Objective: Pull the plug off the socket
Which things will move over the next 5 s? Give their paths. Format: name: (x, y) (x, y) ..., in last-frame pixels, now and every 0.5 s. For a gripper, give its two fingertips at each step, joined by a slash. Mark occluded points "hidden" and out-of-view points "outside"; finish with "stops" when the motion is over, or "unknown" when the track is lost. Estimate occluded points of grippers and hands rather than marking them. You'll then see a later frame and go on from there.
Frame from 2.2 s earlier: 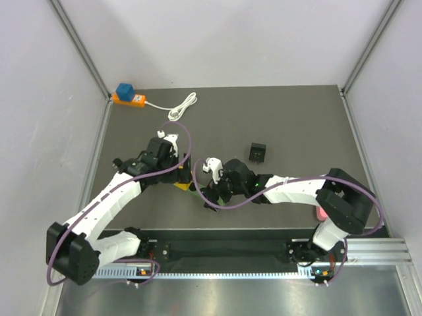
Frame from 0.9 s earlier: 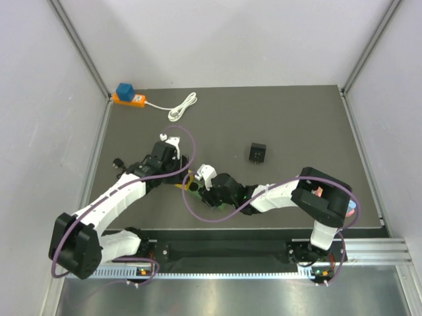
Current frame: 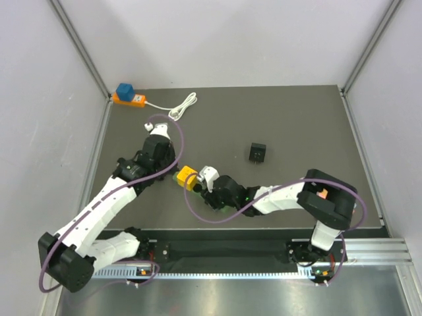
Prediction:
yellow cube adapter: (187, 178) (204, 186) (204, 188) hidden hidden hidden (207, 180) hidden (201, 174) (200, 174) (199, 171)
green power strip: (202, 193) (218, 199) (219, 199) (219, 199) (219, 199) (221, 200) (222, 198) (222, 192) (215, 190) (211, 193) (207, 191)
robot's left gripper: (176, 164)/(176, 164) (179, 176)/(180, 176) (182, 177)/(184, 175) (193, 183)/(193, 183) (197, 182)/(197, 182) (196, 183)/(196, 183) (197, 181)/(197, 181) (196, 178)/(196, 178) (193, 189)/(193, 189) (185, 196)/(193, 191) (194, 197)/(202, 190)
robot's right gripper: (207, 200)/(214, 192) (217, 207)/(230, 191) (190, 192)/(204, 174) (200, 191)/(209, 181) (200, 191)/(209, 180) (202, 191)/(211, 179) (203, 184)/(213, 176) (200, 184)/(208, 172) (197, 176)/(206, 168) (196, 176)/(207, 171) (193, 172)/(205, 169)

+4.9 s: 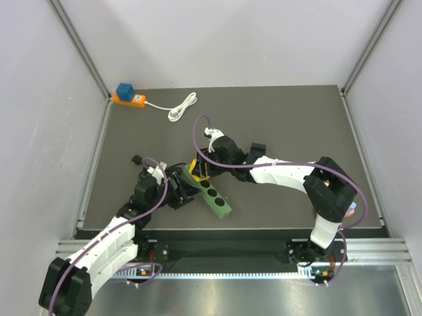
yellow cube adapter: (199, 171) (196, 172) (197, 169) (199, 160) (220, 147) (228, 152) (234, 151) (236, 150) (237, 148) stops
green power strip: (208, 190) (203, 193) (201, 192) (197, 192) (184, 189) (173, 188) (171, 187) (168, 190) stops
robot's left gripper: (194, 198)/(201, 190) (198, 194)/(202, 189) (198, 191)/(202, 188) (191, 193)/(195, 189) (176, 189)/(180, 185) (166, 188)/(171, 184) (164, 188)/(168, 184) (154, 198)/(168, 185) (146, 182)/(163, 168) (163, 175)/(178, 165) (198, 180)/(213, 177)
robot's right gripper: (194, 172)/(205, 169) (190, 173)/(201, 170) (190, 171)/(203, 166) (197, 158)/(208, 157) (221, 147)/(232, 144) (221, 158)/(231, 154) (229, 155)/(239, 151) (231, 154)/(242, 149) (229, 143)/(246, 135) (234, 131)/(254, 125) (281, 146)/(305, 153)

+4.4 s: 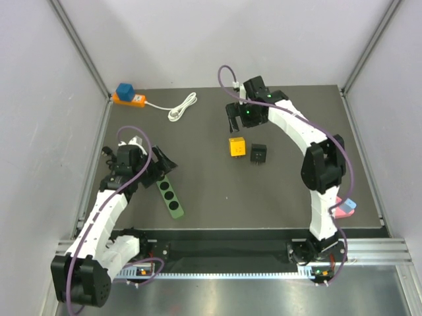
pink triangular socket: (331, 205) (331, 205) (331, 205) (331, 205) (331, 205) (335, 205) (316, 196) (296, 195) (283, 198) (280, 200) (280, 200)
small orange plug: hidden hidden (327, 190) (327, 190) (327, 190) (333, 191) (313, 181) (293, 181) (278, 183) (272, 184) (272, 185)
light blue plug: (347, 205) (347, 205) (347, 205) (347, 205) (347, 205) (351, 208) (332, 197) (312, 195) (298, 197) (293, 196) (293, 196)
robot's left gripper: (161, 176)/(176, 166) (194, 179)/(209, 175) (241, 180)/(255, 179) (301, 201)/(312, 201) (313, 209)/(324, 207) (322, 211)/(329, 210) (309, 203)/(314, 202) (282, 198)/(287, 196) (266, 206)/(275, 204) (259, 209)/(268, 208) (257, 209)/(265, 207)
robot's right gripper: (232, 132)/(252, 126) (273, 140)/(297, 145) (315, 161)/(338, 176) (326, 146)/(350, 162) (324, 145)/(349, 160) (323, 145)/(348, 159) (310, 150)/(335, 159) (285, 164)/(307, 167) (274, 175)/(294, 174) (273, 175)/(293, 174) (266, 185)/(279, 183)

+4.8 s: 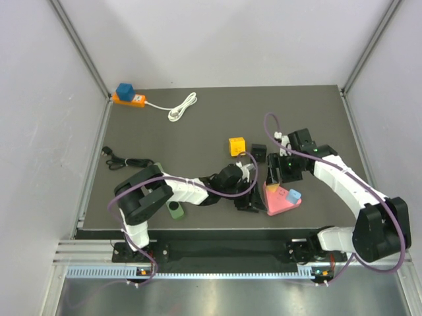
pink triangular socket: (280, 200) (279, 200) (277, 199) (272, 199) (269, 198) (268, 198) (268, 198) (268, 197) (268, 196) (268, 198) (267, 199)
small orange plug: (272, 185) (273, 184) (273, 184) (272, 183) (270, 181) (270, 181) (270, 181) (271, 180) (272, 179) (272, 179) (267, 174)
light blue plug: (293, 196) (292, 197) (290, 197) (284, 199) (280, 199) (280, 199) (281, 199) (281, 198) (280, 198) (281, 202) (278, 202)
robot's left gripper: (259, 210)/(267, 209) (250, 205)/(257, 204) (249, 205)/(257, 204) (245, 204)/(253, 202) (250, 200)/(258, 198) (252, 198)/(260, 196) (253, 196)/(259, 195) (253, 197)/(258, 195) stops
robot's right gripper: (267, 184)/(282, 182) (266, 188)/(278, 185) (268, 184)/(277, 183) (268, 180)/(276, 182) (266, 178)/(274, 182) (266, 178)/(274, 182) (263, 182)/(279, 183) (268, 181)/(273, 181) (268, 180)/(273, 180) (270, 183)/(275, 183) (267, 179)/(273, 178)

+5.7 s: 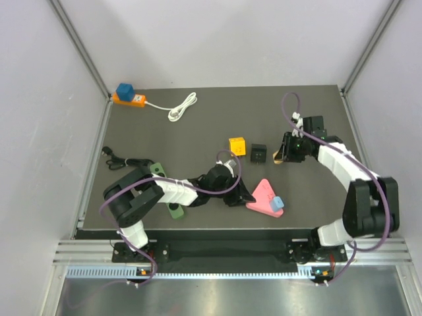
pink triangular socket: (264, 201) (264, 201) (264, 202) (264, 202) (259, 204) (253, 203) (250, 201) (249, 200) stops
light blue plug: (277, 204) (276, 205) (276, 205) (276, 205) (271, 208) hidden hidden hidden hidden hidden (277, 185)
robot's left gripper: (248, 203)/(254, 201) (248, 204)/(254, 202) (247, 204)/(253, 202) (247, 204)/(253, 202) (242, 204)/(248, 202) (236, 202)/(242, 201) (234, 201)/(240, 200) (232, 202)/(238, 200) stops
robot's right gripper: (276, 159)/(282, 160) (272, 162)/(278, 164) (280, 157)/(293, 159) (268, 183)/(286, 183) (260, 198)/(274, 197) (260, 211)/(266, 210) (257, 209)/(263, 208) (257, 207)/(262, 207) (259, 205)/(265, 204) (264, 196)/(269, 196) (273, 186)/(279, 187)

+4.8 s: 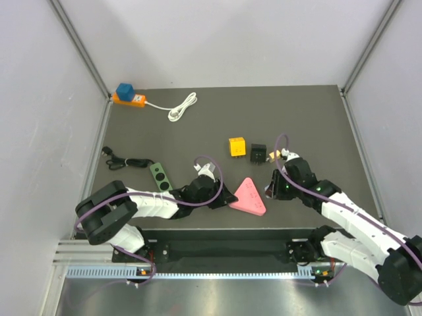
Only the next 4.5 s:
pink triangular socket: (247, 199) (246, 200) (246, 201) (249, 203) (274, 202) (310, 198) (322, 199) (327, 200) stops
light blue plug: (270, 192) (290, 172) (290, 163) (292, 158) (293, 155) (293, 155) hidden hidden (293, 155) hidden
robot's left gripper: (230, 201)/(236, 199) (228, 203)/(235, 201) (229, 203)/(235, 202) (230, 206)/(236, 204) (251, 202)/(258, 202) (293, 193)/(300, 192) (310, 193)/(316, 193) (291, 191)/(306, 192) (244, 174)/(257, 175) (182, 175)/(199, 172)
robot's right gripper: (268, 192)/(273, 192) (287, 172)/(292, 174) (287, 166)/(291, 168) (288, 156)/(300, 161) (295, 151)/(312, 157) (297, 150)/(320, 156) (303, 150)/(327, 157) (299, 149)/(322, 154) (276, 146)/(295, 148) (212, 119)/(230, 122)

